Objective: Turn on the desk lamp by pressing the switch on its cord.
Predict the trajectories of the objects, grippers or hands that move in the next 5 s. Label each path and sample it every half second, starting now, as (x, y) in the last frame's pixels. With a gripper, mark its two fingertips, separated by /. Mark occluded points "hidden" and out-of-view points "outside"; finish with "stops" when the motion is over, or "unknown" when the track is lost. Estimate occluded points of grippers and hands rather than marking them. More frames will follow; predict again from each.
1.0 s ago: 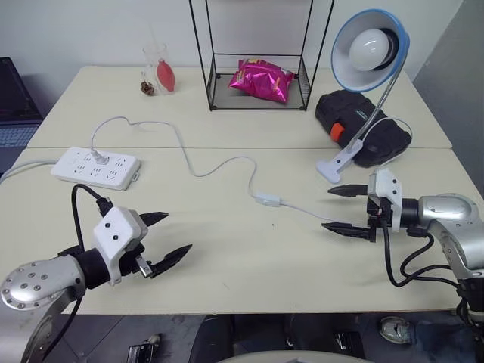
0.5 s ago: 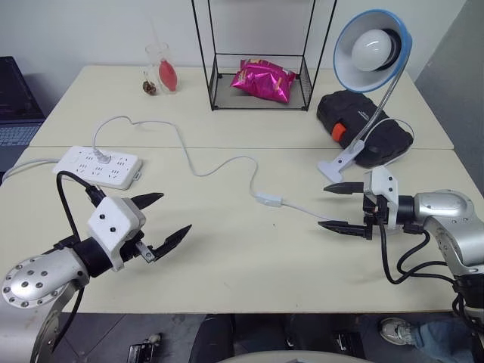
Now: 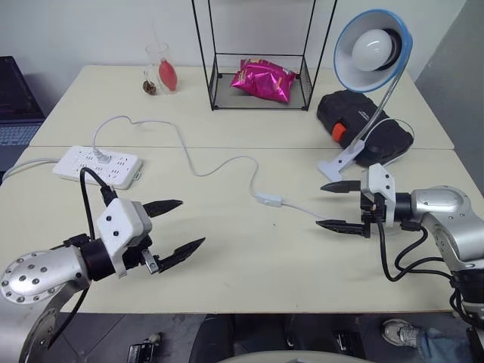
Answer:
white inline cord switch: (268, 200) (265, 200) (265, 200) (265, 200) (268, 197) (263, 198) (260, 203) (258, 211) stops
left gripper: (183, 202)/(206, 237) (191, 206)/(207, 245) (200, 211)/(215, 250) (198, 208)/(213, 247) (190, 194)/(208, 233) (220, 181)/(234, 225) (236, 183)/(246, 225) (253, 188)/(256, 231) (257, 190)/(259, 231) (259, 202)/(260, 219) (259, 209)/(260, 221)
right gripper: (320, 188)/(315, 222) (295, 186)/(289, 217) (272, 192)/(268, 221) (271, 194)/(267, 212) (275, 195)/(272, 205) (271, 194)/(268, 206) (269, 200)/(265, 212) (267, 206)/(264, 219) stops

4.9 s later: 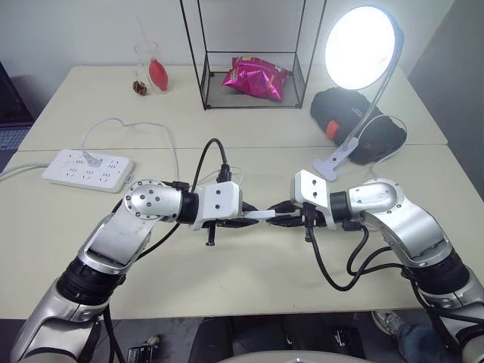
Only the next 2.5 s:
white inline cord switch: (259, 215) (259, 211) (254, 209) (250, 198) stops
left gripper: (259, 210)/(259, 222) (259, 204)/(260, 218) (255, 188)/(256, 220) (224, 195)/(229, 232) (211, 193)/(221, 228) (194, 194)/(208, 224)
right gripper: (267, 209)/(265, 221) (267, 206)/(264, 218) (264, 204)/(260, 217) (259, 194)/(255, 205) (260, 185)/(257, 204) (274, 171)/(268, 201)

